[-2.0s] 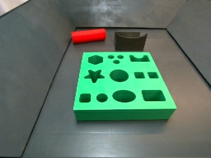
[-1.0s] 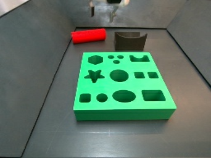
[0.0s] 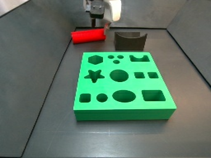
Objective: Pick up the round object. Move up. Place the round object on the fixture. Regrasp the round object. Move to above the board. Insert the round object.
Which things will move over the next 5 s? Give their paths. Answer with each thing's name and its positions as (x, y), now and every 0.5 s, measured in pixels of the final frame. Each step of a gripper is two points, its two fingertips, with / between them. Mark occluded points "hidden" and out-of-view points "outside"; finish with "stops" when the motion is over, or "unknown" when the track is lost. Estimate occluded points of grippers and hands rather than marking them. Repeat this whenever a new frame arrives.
red cylinder: (89, 36) (89, 36) (89, 37) (90, 37) (91, 36) (91, 29) (91, 19) (90, 8) (94, 1) (106, 2) (117, 3)
gripper: (106, 34)/(95, 28) (105, 40)/(95, 33) (102, 40)/(97, 36) (102, 40)/(99, 37) (103, 38)/(100, 35) (104, 31)/(100, 29) (104, 22)/(100, 20) (104, 11)/(100, 10) (106, 0)/outside (119, 2)/(110, 1) (128, 2)/(118, 1)

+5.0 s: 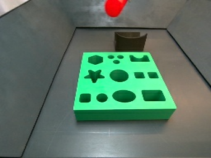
red cylinder: (117, 3) (124, 2) (130, 1) (135, 2) (133, 11) (132, 20) (131, 28) stops
gripper: (128, 2)/(118, 1) (134, 2)/(124, 2) (137, 2)/(127, 2) (137, 2)/(127, 2) (134, 20)/(125, 19) (133, 36)/(125, 35) (134, 39)/(126, 39) (141, 32)/(122, 32) (144, 18)/(123, 17) (151, 6)/(128, 3) outside

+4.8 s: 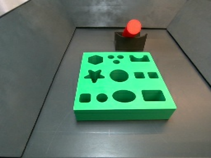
red cylinder: (132, 30) (132, 30) (132, 30) (132, 30) (132, 30) (132, 30) (132, 30) (132, 30) (130, 30) (129, 20) (128, 3)
gripper: outside outside outside outside outside outside (148, 8)/(125, 7) (145, 26)/(123, 26) (138, 34)/(129, 34) (135, 22)/(125, 22) (133, 5)/(122, 5)

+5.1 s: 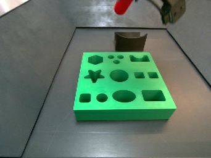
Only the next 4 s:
red cylinder: (127, 0) (117, 0) (108, 0) (103, 0) (104, 0) (113, 16) (121, 36) (123, 45) (121, 57)
gripper: (133, 1)/(122, 1) outside outside outside outside outside (133, 28)/(114, 28) (134, 38)/(116, 38) (131, 50)/(115, 51)

